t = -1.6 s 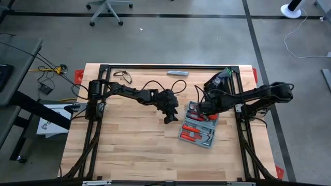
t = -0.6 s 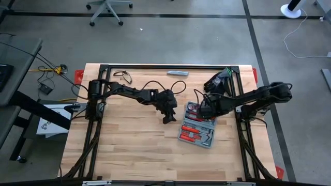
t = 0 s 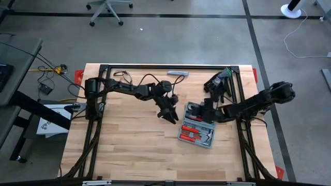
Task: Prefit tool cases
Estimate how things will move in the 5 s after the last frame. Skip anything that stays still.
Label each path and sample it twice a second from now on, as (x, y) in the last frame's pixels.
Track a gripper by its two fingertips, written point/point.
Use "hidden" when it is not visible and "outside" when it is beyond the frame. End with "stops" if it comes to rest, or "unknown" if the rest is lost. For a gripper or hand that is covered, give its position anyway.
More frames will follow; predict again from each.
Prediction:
grey-blue tool case: (198, 125) (197, 126) (196, 126) (194, 127) (194, 127) (185, 127) stops
orange tape measure: (211, 113) (210, 113) (209, 113) (207, 114) (207, 114) (193, 112) stops
robot's left gripper: (178, 120)/(176, 123) (174, 113)/(173, 118) (175, 110)/(174, 115) (177, 107)/(177, 112) (171, 119)/(172, 124) (167, 126)/(167, 131) (167, 114)/(167, 120) (171, 110)/(171, 118) stops
robot's right gripper: (191, 107)/(191, 107) (192, 101)/(192, 101) (192, 107)/(192, 107) (211, 113)/(211, 113) (214, 123)/(214, 123) (201, 119)/(201, 119) (198, 112)/(198, 112) (181, 109)/(181, 109) (176, 110)/(176, 110) (179, 110)/(179, 110) (178, 108)/(178, 108)

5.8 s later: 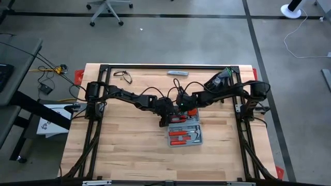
grey-blue tool case: (184, 125) (185, 125) (185, 125) (184, 125) (183, 126) (182, 126) (182, 127) (182, 127) (182, 127) (182, 127) (173, 116)
orange tape measure: (192, 111) (192, 111) (192, 111) (191, 111) (189, 111) (188, 110) (187, 110) (187, 110) (187, 110) (187, 110) (178, 100)
robot's left gripper: (171, 111)/(171, 118) (172, 110)/(172, 118) (169, 105)/(170, 111) (165, 103)/(165, 108) (165, 103)/(165, 107) (162, 104)/(163, 109) (163, 102)/(164, 107) (174, 101)/(174, 105) (174, 103)/(175, 106) (176, 104)/(177, 106) (168, 98)/(168, 98)
robot's right gripper: (179, 108)/(179, 108) (180, 107)/(180, 107) (166, 103)/(166, 103) (165, 108)/(165, 108) (162, 110)/(162, 110) (160, 114)/(160, 114) (168, 108)/(168, 108) (193, 112)/(193, 112) (198, 116)/(198, 116) (199, 120)/(199, 120) (199, 119)/(199, 119)

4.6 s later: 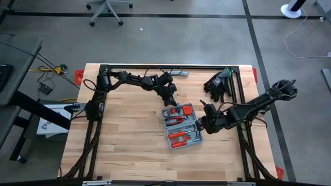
grey-blue tool case: (182, 127) (170, 114) (164, 111) (162, 114) (161, 117) (162, 116) (162, 118) (161, 119) (161, 117) (161, 116) (163, 122)
orange tape measure: (187, 110) (175, 98) (168, 94) (166, 97) (166, 100) (167, 99) (167, 101) (168, 103) (169, 102) (169, 102) (171, 107)
robot's left gripper: (176, 104)/(176, 105) (165, 94)/(165, 94) (155, 88)/(155, 88) (154, 98)/(154, 98) (155, 97)/(155, 97) (156, 100)/(156, 100) (157, 103)/(157, 103) (158, 100)/(158, 100) (158, 98)/(158, 98) (158, 98)/(158, 98) (160, 103)/(160, 103)
robot's right gripper: (199, 119)/(199, 119) (199, 119)/(199, 119) (186, 132)/(186, 132) (181, 130)/(181, 130) (180, 129)/(180, 129) (180, 126)/(180, 126) (179, 121)/(179, 121) (182, 127)/(182, 127) (181, 140)/(181, 140) (176, 137)/(176, 137) (174, 128)/(174, 128)

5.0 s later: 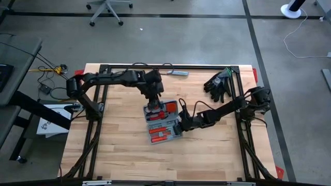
robot's right gripper: (174, 128)/(174, 128) (173, 128)/(173, 128) (176, 133)/(176, 133) (179, 138)/(179, 138) (180, 141)/(180, 141) stops

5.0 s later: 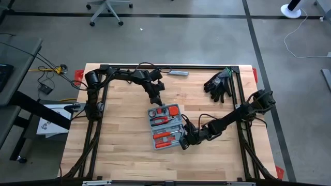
robot's right gripper: (181, 141)/(181, 141) (181, 141)/(181, 141) (187, 154)/(187, 154) (184, 146)/(184, 146) (183, 143)/(183, 143) (184, 146)/(184, 146) (184, 145)/(184, 145) (184, 145)/(184, 145) (184, 145)/(184, 145) (181, 146)/(181, 146) (176, 141)/(176, 141)

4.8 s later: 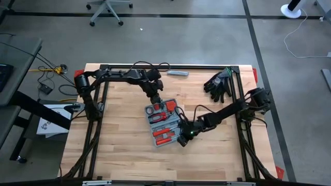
grey-blue tool case: (165, 123) (166, 122) (166, 120) (164, 116) (163, 113) (162, 111) (164, 112) (169, 118) (169, 123) stops
robot's left gripper: (160, 102)/(160, 102) (162, 102)/(162, 102) (165, 107)/(165, 107) (166, 113)/(166, 114) (163, 120)/(164, 123) (159, 110)/(161, 113) (153, 108)/(155, 110) (163, 117)/(164, 117) (165, 120)/(165, 121) (145, 103)/(145, 104) (136, 113)/(136, 113)
robot's right gripper: (179, 141)/(179, 141) (176, 140)/(176, 140) (175, 137)/(175, 137) (173, 127)/(173, 127) (174, 135)/(174, 135) (173, 122)/(173, 122) (176, 107)/(176, 107) (179, 124)/(179, 124) (175, 122)/(175, 122) (192, 102)/(192, 102) (202, 109)/(202, 109)

